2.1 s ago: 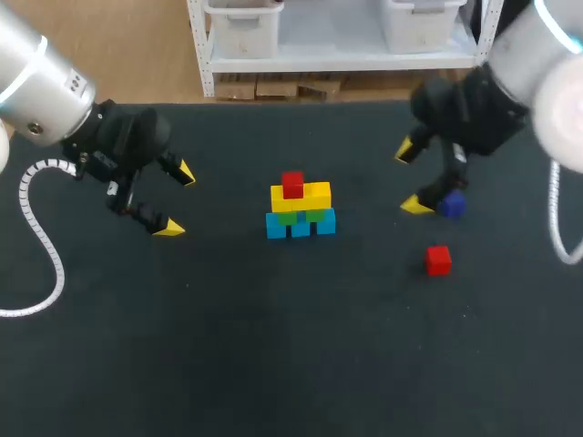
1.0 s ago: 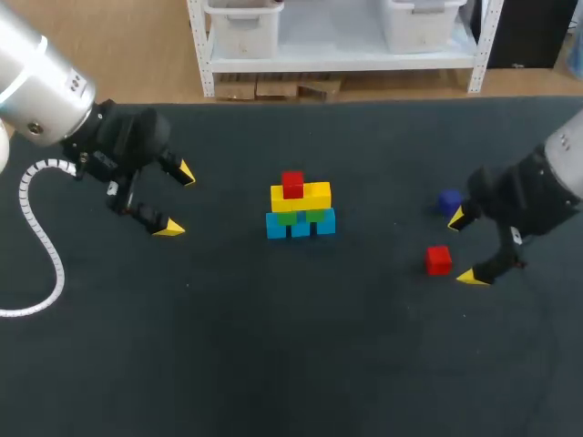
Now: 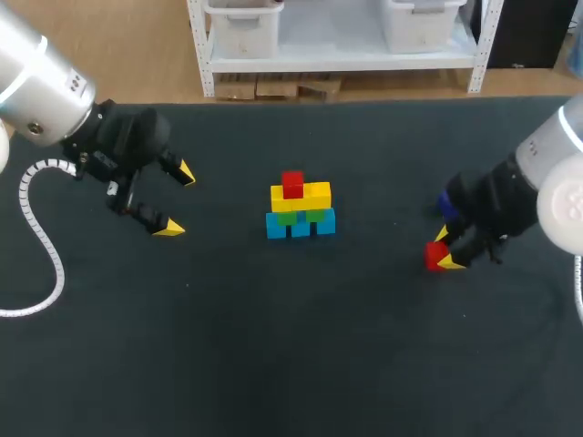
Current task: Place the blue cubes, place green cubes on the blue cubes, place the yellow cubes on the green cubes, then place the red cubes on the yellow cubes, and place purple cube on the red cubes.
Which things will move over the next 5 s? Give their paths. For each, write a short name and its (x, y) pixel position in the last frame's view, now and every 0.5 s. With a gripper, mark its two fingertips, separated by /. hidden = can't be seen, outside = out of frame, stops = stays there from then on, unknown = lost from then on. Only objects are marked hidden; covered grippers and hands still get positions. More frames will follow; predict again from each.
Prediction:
red cube: (437, 257) (436, 232) (413, 180) (363, 166) (333, 170) (324, 174) (315, 178) (312, 180) stops
robot's right gripper: (444, 265)/(441, 246) (442, 247)/(440, 232) (420, 188)/(418, 172) (368, 172)/(366, 157) (340, 177)/(339, 163) (327, 180)/(326, 166) (319, 187)/(317, 173) stops

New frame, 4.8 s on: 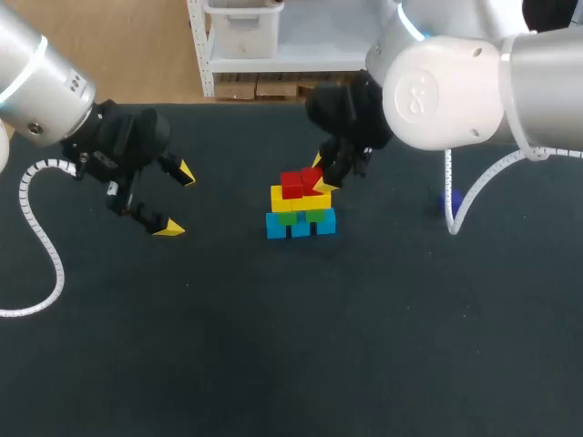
robot's right gripper: (319, 189)/(317, 174) (318, 189)/(316, 175) (319, 193)/(316, 172) (322, 194)/(318, 153) (346, 181)/(345, 160) (342, 180)/(342, 179) (332, 181)/(332, 181) (328, 178)/(328, 178) (335, 168)/(335, 168) (390, 178)/(386, 156) (435, 201)/(419, 159)

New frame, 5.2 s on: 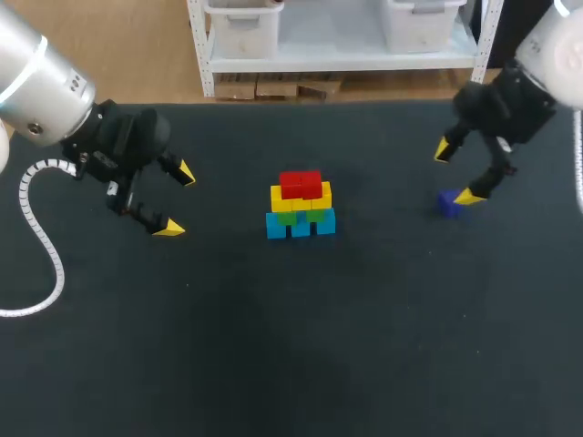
purple cube: (452, 203) (452, 203) (452, 203) (451, 203) (450, 200) (441, 191) (401, 171) (361, 151) (332, 149) (313, 158) (305, 167)
robot's right gripper: (458, 201)/(440, 161) (472, 209)/(453, 170) (472, 209)/(454, 180) (462, 205)/(451, 189) (459, 203)/(449, 190) (456, 193)/(449, 181) (422, 156)/(420, 144) (368, 152)/(368, 137) (339, 154)/(339, 139) (320, 165)/(319, 150) (312, 171)/(311, 157)

